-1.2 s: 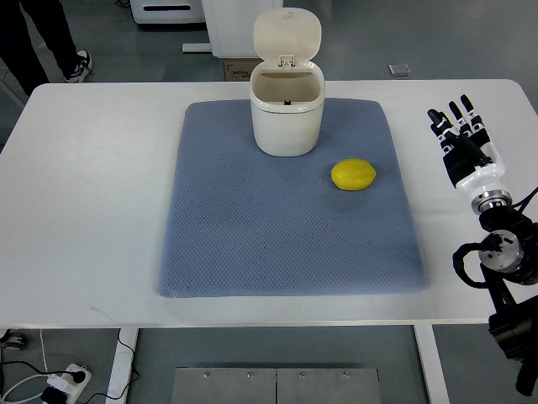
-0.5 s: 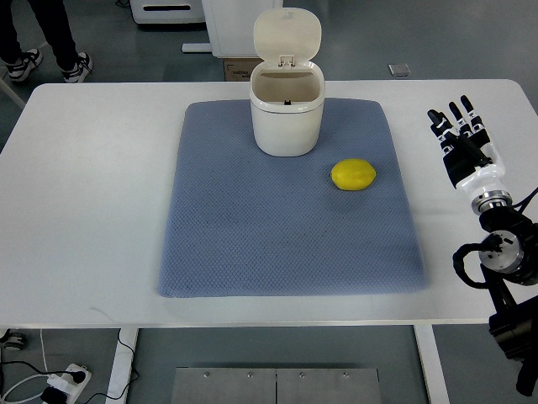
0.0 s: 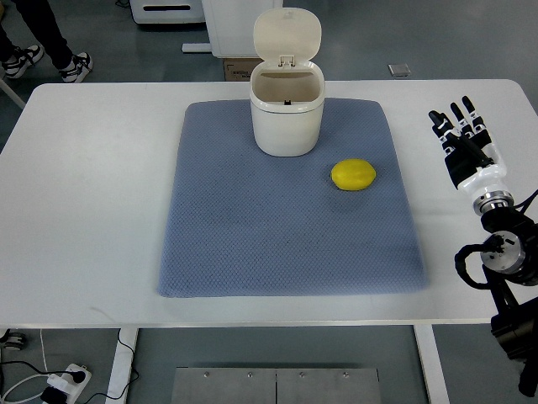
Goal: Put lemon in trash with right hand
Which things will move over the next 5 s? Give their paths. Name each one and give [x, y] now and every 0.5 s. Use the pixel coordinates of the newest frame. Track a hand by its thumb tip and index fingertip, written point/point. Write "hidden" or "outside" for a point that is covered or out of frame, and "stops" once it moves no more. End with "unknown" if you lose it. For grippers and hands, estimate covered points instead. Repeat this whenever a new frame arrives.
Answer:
black and white robot hand: [431, 113]/[465, 98] [425, 115]/[459, 97] [419, 118]/[452, 96] [383, 148]/[415, 108] [353, 173]/[383, 118] [347, 180]/[375, 123] [342, 187]/[366, 129] [343, 188]/[360, 138] [345, 189]/[356, 147] [345, 189]/[353, 151] [344, 189]/[350, 156]

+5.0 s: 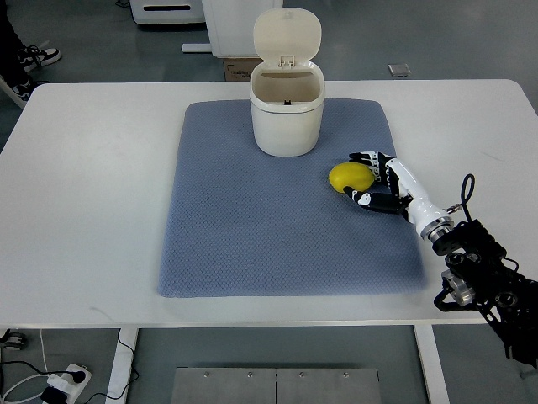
yellow lemon: [351, 178] [355, 155] [362, 98] [341, 71] [314, 55] [309, 73] [309, 79] [305, 86] hidden hidden hidden
black and white robot hand: [345, 189]/[351, 156] [349, 163]/[355, 136] [355, 105]/[361, 76] [333, 80]/[338, 49] [305, 65]/[308, 32] [300, 84]/[302, 51] [302, 88]/[305, 49] [304, 93]/[308, 41] [317, 91]/[332, 34] [345, 85]/[376, 36] [371, 93]/[409, 64]

